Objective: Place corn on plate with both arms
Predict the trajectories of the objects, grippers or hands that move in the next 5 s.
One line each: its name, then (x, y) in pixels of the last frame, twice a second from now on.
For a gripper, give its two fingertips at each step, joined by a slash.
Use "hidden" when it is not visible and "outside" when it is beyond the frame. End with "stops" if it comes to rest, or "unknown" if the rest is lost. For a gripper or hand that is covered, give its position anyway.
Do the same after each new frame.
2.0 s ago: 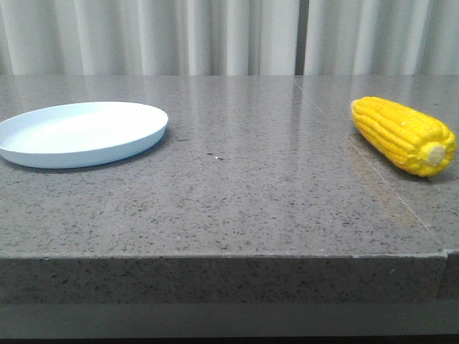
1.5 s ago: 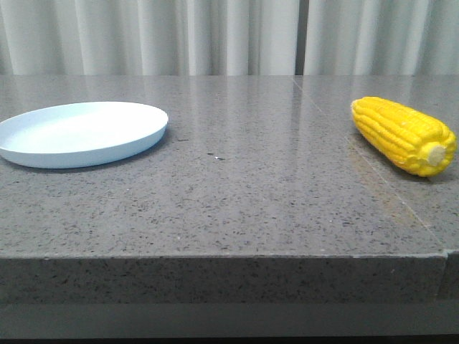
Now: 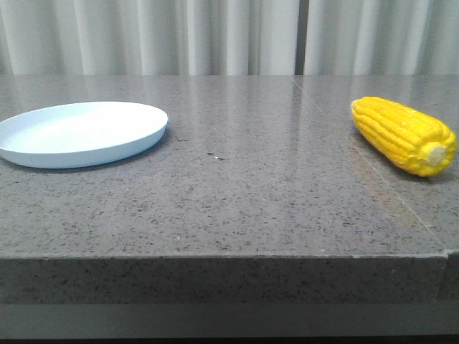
light blue plate: (80, 134) (80, 134) (80, 134) (80, 134) (80, 134) (80, 134) (82, 135) (91, 127) (134, 116) (202, 145) (204, 150)
robot's left gripper: outside outside outside outside outside outside outside/(39, 128) (12, 122)/(16, 122) (74, 44)/(75, 44) (135, 109)/(142, 107) outside

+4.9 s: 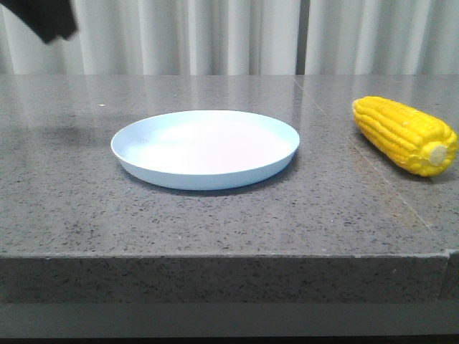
yellow corn cob: (404, 136) (404, 136) (404, 136) (404, 136) (404, 136) (404, 136) (404, 136) (404, 130) (392, 88) (286, 83) (223, 110)
robot's left gripper: (57, 20)/(74, 20) outside outside outside stops
robot's right gripper: outside outside outside outside outside outside (374, 121)/(433, 131) (370, 145)/(410, 154) (366, 98)/(401, 106) (243, 71)/(279, 76) (200, 136)/(235, 138)

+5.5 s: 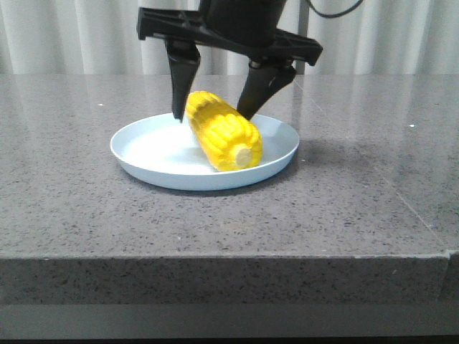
robot's right gripper: (189, 129)/(240, 132) (203, 45)/(231, 50) (316, 43)/(316, 43) outside outside outside outside outside outside outside outside

